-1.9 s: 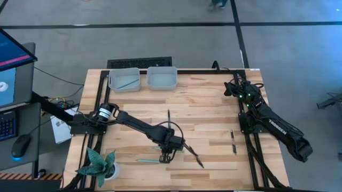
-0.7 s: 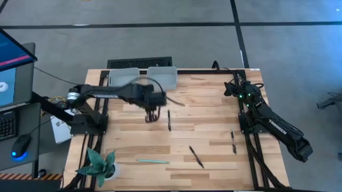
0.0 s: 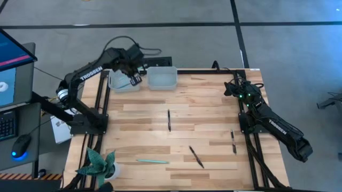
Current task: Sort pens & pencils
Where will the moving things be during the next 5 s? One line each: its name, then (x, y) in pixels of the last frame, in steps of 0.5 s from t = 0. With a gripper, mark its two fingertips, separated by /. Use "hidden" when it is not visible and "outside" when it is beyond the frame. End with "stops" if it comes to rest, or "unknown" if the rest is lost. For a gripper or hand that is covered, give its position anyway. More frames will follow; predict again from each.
teal pencil: (129, 75) (125, 74) (125, 80) (125, 84) (124, 85) (124, 85) (126, 85) (127, 85) (129, 85) stops
robot's left gripper: (133, 72)/(133, 72) (128, 69)/(128, 69) (126, 79)/(126, 79) (126, 82)/(126, 82) (126, 83)/(126, 83) (126, 81)/(126, 82) (129, 80)/(129, 80) (130, 80)/(130, 80) (130, 78)/(130, 79) (130, 78)/(131, 80) (129, 69)/(130, 70)

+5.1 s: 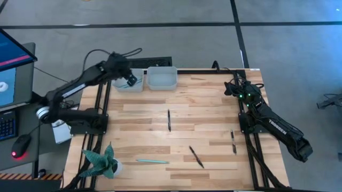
robot's left gripper: (130, 69)/(132, 70) (146, 95)/(146, 97) (159, 123)/(159, 130) (160, 146)/(160, 152) (162, 154)/(162, 160) (162, 158)/(162, 164) (161, 158)/(161, 164) (161, 157)/(161, 164) (159, 157)/(159, 163) (155, 157)/(155, 163) (156, 158)/(156, 162)

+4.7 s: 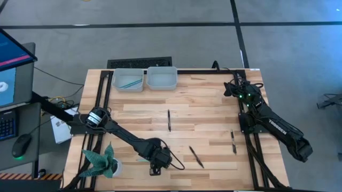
mint green pencil: (153, 161) (153, 160) (153, 159) (152, 158) (153, 155) (153, 151) (152, 140) (147, 105) (136, 84) (132, 79) (130, 77)
robot's left gripper: (156, 157)/(156, 164) (156, 159)/(156, 161) (154, 158)/(154, 160) (157, 157)/(157, 157) (158, 155)/(158, 155) (158, 155)/(158, 155) (158, 138)/(158, 138) (154, 100)/(154, 100) (141, 80)/(141, 80) (135, 72)/(135, 72) (135, 74)/(135, 74)

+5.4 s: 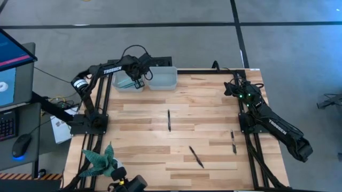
robot's left gripper: (135, 77)/(135, 77) (132, 76)/(132, 76) (134, 75)/(134, 75) (134, 75)/(134, 76) (133, 75)/(134, 77) (136, 73)/(137, 75) (164, 86)/(165, 88) (170, 89)/(170, 93) (142, 82)/(143, 85) (133, 90)/(134, 92) (134, 92)/(135, 94)
robot's right gripper: (224, 83)/(227, 83) (224, 83)/(227, 83) (224, 83)/(227, 83) (224, 83)/(227, 83) (224, 83)/(227, 83) (224, 83)/(227, 83) (219, 86)/(221, 86) (218, 90)/(218, 87) (225, 84)/(225, 80) (226, 93)/(230, 91) (229, 109)/(234, 108)

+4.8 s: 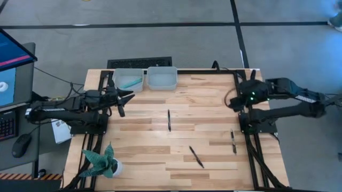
black pen: (234, 142) (234, 142) (234, 142) (234, 142) (234, 142) (234, 142) (233, 142) (231, 142) (226, 139) (212, 126) (196, 104)
robot's right gripper: (228, 106)/(233, 104) (228, 122)/(233, 120) (233, 140)/(240, 138) (233, 152)/(241, 149) (232, 150)/(240, 148) (229, 149)/(236, 148) (229, 150)/(235, 149) (231, 150)/(234, 149) (226, 147)/(229, 146) (211, 132)/(213, 132) (192, 109)/(194, 108)

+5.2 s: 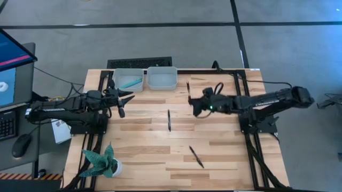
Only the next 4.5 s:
black pen: (189, 94) (182, 76) (175, 59) (172, 63) (169, 73) (167, 77) (165, 78) (166, 82) (166, 83) (166, 85)
robot's right gripper: (188, 100)/(190, 99) (186, 75)/(188, 73) (179, 61)/(180, 59) (169, 67)/(170, 64) (170, 79)/(171, 77) (170, 81)/(171, 79) (169, 83)/(170, 81) (169, 86)/(170, 84) stops

